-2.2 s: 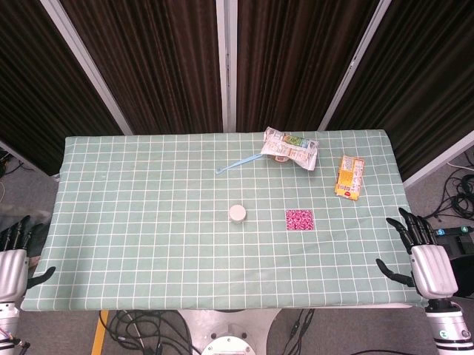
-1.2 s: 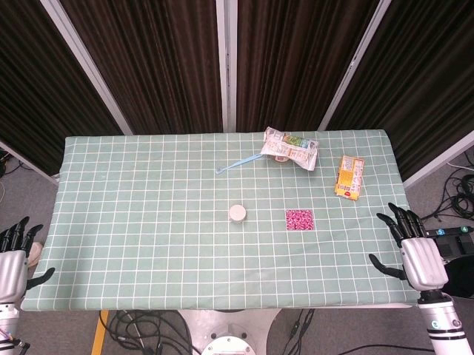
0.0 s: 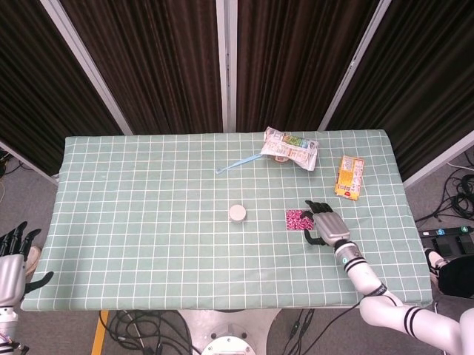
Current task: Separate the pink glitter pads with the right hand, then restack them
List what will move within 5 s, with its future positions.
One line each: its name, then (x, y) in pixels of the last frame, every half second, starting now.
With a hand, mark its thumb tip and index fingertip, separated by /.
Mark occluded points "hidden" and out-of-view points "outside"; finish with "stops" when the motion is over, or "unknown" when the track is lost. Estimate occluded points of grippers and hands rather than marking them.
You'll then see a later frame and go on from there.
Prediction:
pink glitter pad: (299, 219) (298, 217) (294, 208) (291, 197) stops
pink glitter pad: (299, 220) (298, 220) (297, 218) (296, 217) (296, 217) (296, 217) (314, 219) (317, 220) (317, 220) (318, 220) (323, 220)
right robot hand: (306, 230)/(301, 217) (304, 233)/(300, 221) (297, 224)/(294, 212) (295, 218)/(293, 205) (298, 224)/(295, 210) (300, 230)/(296, 217) (319, 232)/(316, 218) (321, 231)/(319, 217) (317, 232)/(315, 219) (319, 230)/(317, 217) (318, 229)/(316, 215)

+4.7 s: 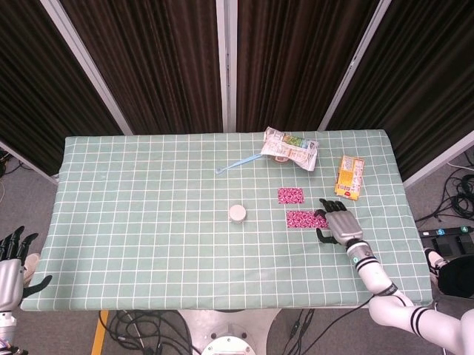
pink glitter pad: (318, 220) (327, 220) hidden (331, 220) stops
pink glitter pad: (300, 219) (300, 219) (300, 219) (300, 219) (300, 219) (300, 220) (300, 203) (292, 195) stops
right robot hand: (318, 229)/(315, 215) (319, 229)/(317, 214) (308, 230)/(307, 210) (304, 230)/(302, 210) (302, 229)/(302, 210) (303, 229)/(301, 211) (303, 212)/(302, 194) (294, 204)/(294, 186) (291, 204)/(292, 187) (291, 204)/(291, 186) (292, 205)/(291, 182)

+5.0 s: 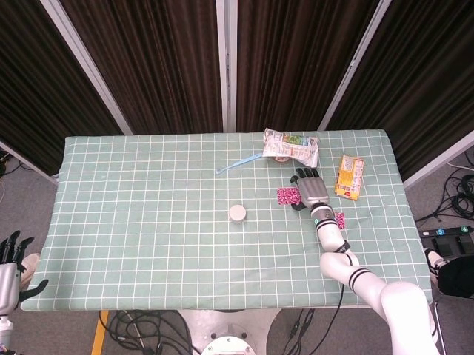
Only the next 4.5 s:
pink glitter pad: (331, 220) (331, 220) (331, 220) (331, 220) (326, 214) (309, 201) (291, 195) stops
right robot hand: (292, 205)/(291, 182) (308, 214)/(308, 192) (322, 225)/(322, 205) (329, 230)/(329, 212) (324, 223)/(325, 205) (308, 210)/(309, 191) (292, 204)/(292, 186) (288, 204)/(288, 186) (289, 207)/(286, 186) (319, 216)/(319, 187)

